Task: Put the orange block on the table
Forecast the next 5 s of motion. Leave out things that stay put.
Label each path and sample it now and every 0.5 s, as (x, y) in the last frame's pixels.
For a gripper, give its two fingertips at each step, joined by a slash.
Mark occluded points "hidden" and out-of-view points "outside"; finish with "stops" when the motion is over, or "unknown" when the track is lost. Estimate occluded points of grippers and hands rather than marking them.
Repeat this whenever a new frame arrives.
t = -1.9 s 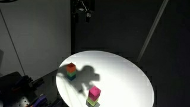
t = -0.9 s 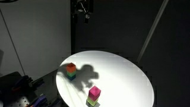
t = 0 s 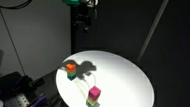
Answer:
gripper: (84, 33)/(77, 30) (83, 38)/(75, 35) (78, 43)/(72, 40) (76, 46)/(72, 42) (75, 47)/(71, 43) (75, 47)/(71, 44) (77, 51)/(71, 47) (75, 55)/(69, 51) (74, 59)/(68, 55) (73, 62)/(68, 57) (72, 66)/(66, 61)

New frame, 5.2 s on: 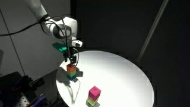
orange block: (71, 68) (71, 68) (71, 68) (71, 68) (71, 68) (71, 68) (71, 68) (72, 67) (72, 66) (75, 66) (77, 67)
gripper: (72, 67)/(66, 62) (72, 68)/(67, 63) (73, 68)/(67, 63) (73, 69)/(68, 64) (74, 68)/(69, 64) (75, 68)/(69, 64) (74, 69)/(69, 66) (74, 69)/(71, 67) (75, 68)/(72, 66) (77, 68)/(74, 66) (79, 69)/(77, 66)

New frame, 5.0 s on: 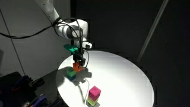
orange block: (77, 67) (80, 68) (82, 70) (83, 70) (83, 70) (83, 71) (84, 73) (84, 75) (84, 77) (85, 79) (85, 80)
gripper: (79, 69)/(77, 66) (82, 70)/(79, 68) (84, 72)/(81, 70) (85, 72)/(82, 70) (85, 72)/(82, 70) (85, 73)/(82, 70) (86, 75)/(82, 72) (86, 77)/(83, 74) (86, 79)/(83, 76) (87, 81)/(84, 78) (87, 82)/(84, 79)

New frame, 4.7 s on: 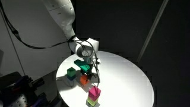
gripper: (87, 82)/(83, 79) (87, 83)/(84, 80) (87, 83)/(83, 80) (89, 84)/(82, 78) (89, 84)/(83, 78) (91, 82)/(84, 76) (93, 79)/(86, 73) (91, 78)/(84, 72) (89, 76)/(82, 70) (86, 71)/(78, 67) (83, 70)/(75, 66)

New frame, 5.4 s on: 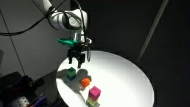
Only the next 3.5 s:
gripper: (79, 68)/(71, 64) (76, 64)/(67, 59) (72, 59)/(63, 54) (70, 58)/(60, 52) stops

